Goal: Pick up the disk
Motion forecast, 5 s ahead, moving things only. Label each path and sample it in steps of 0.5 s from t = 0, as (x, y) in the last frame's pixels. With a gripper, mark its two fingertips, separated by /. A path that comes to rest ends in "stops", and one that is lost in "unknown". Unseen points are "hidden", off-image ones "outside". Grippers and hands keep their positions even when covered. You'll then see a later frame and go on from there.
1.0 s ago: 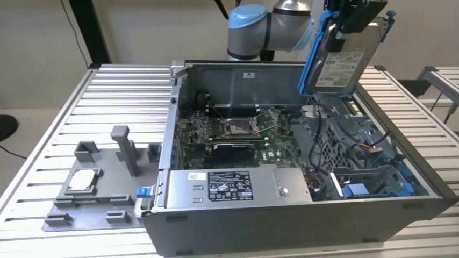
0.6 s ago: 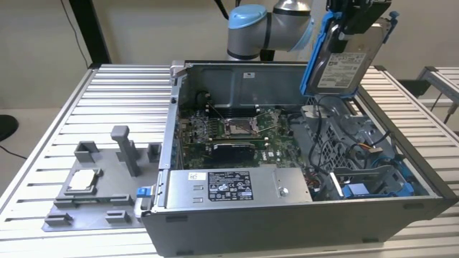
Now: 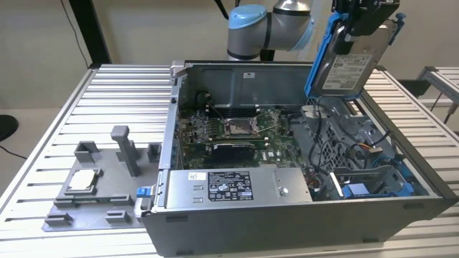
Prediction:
hard disk in blue caddy: (351, 57) (356, 59) (361, 61) (366, 65) (371, 69) (376, 73) (381, 78) (386, 83) (391, 86) (397, 88) (403, 91)
black robot gripper: (342, 53)/(340, 48) (347, 55)/(345, 50) (352, 58)/(350, 53) (357, 62)/(354, 57) (362, 67)/(359, 62) (367, 72)/(364, 67) (373, 77)/(369, 72) (378, 82)/(374, 76) (383, 86)/(379, 80) (389, 88)/(385, 81) (396, 92)/(391, 85)

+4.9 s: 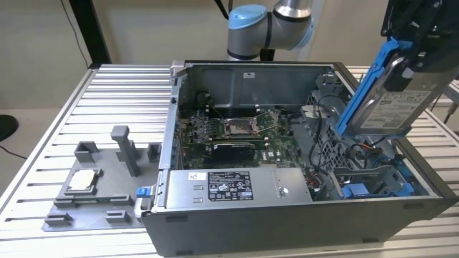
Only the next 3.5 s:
hard disk in blue caddy: (402, 90) (407, 96) (412, 103) (413, 113) (415, 122) (415, 128) (413, 130) (412, 132)
black robot gripper: (394, 90)/(390, 84) (401, 97)/(396, 90) (406, 105)/(401, 98) (408, 115)/(404, 108) (411, 126)/(407, 118) (412, 133)/(407, 125) (410, 135)/(406, 127) (409, 136)/(404, 128)

